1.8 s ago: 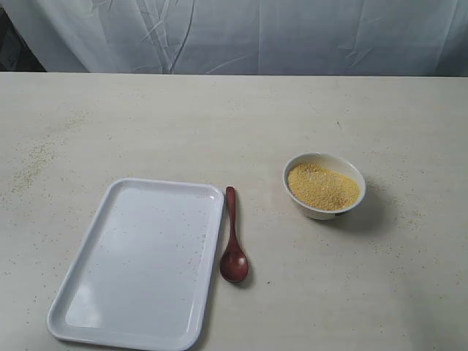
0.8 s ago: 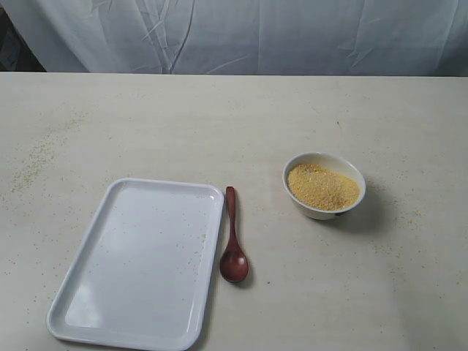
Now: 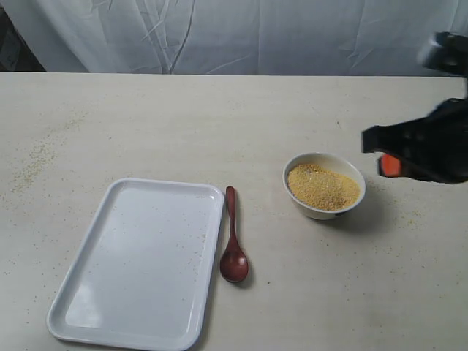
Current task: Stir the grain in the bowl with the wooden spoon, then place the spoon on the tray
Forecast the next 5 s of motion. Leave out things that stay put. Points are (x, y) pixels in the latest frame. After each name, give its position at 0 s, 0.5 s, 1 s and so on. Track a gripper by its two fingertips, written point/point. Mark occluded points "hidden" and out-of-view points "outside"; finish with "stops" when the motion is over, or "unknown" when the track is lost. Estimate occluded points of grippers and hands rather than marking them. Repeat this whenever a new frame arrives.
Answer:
dark wooden spoon: (233, 244) (233, 244) (233, 244) (237, 240) (279, 189) (308, 149) (312, 138) (312, 152) (312, 166) (314, 166) (319, 165)
robot's right gripper: (382, 168)/(382, 168) (238, 193)/(238, 193) (221, 212)/(246, 208) (222, 229)/(245, 224) (242, 169)/(249, 169) (338, 137)/(345, 137) (302, 123)/(307, 120) (281, 151)/(284, 147) (293, 146)/(314, 123) (261, 162)/(261, 162) (287, 139)/(287, 139)

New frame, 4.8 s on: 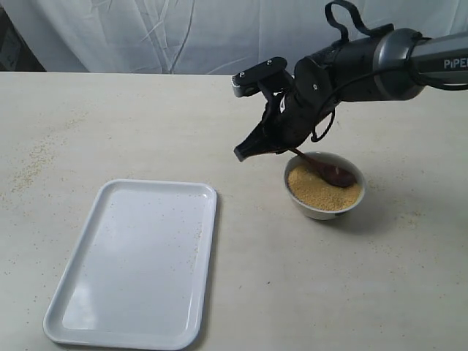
dark wooden spoon: (314, 164) (327, 166) (340, 168) (342, 169) (342, 169) (342, 169) (342, 169) (342, 169) (342, 169) (341, 169) (341, 146)
robot's right gripper: (269, 147)/(270, 147) (316, 136)/(317, 135) (340, 139)/(340, 139) (379, 101)/(379, 101) (393, 114)/(393, 114) outside (442, 169)/(442, 169) (385, 140)/(385, 140) (378, 129)/(389, 150) (342, 129)/(350, 146) (345, 79)/(346, 83)

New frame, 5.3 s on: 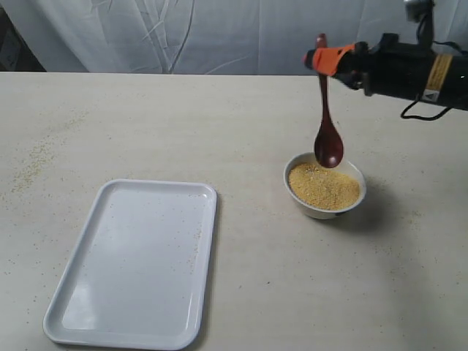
dark wooden spoon: (327, 121) (300, 157) (315, 133) (317, 154) (328, 154) (336, 137) (335, 139) (334, 141) (312, 112) (200, 195) (147, 263)
robot's right gripper: (305, 60)/(308, 60) (265, 118)/(268, 116) (285, 83)/(289, 82) (283, 112)/(287, 110) (294, 108)/(298, 107) (300, 89)/(305, 88) (283, 94)/(288, 93) (276, 107)/(280, 106) (291, 49)/(296, 48) (140, 105)/(146, 107) (87, 214)/(110, 215)

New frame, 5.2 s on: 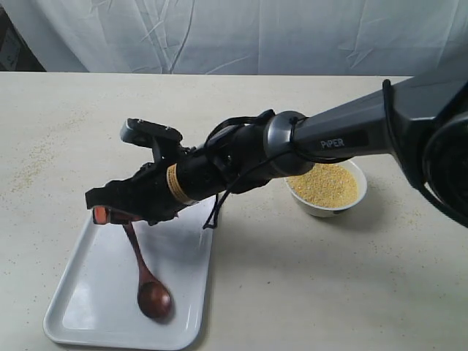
robot's right gripper: (92, 217)/(126, 215) (109, 155)/(143, 144) (280, 49)/(281, 49) (434, 135)/(434, 135) outside outside outside outside outside outside outside

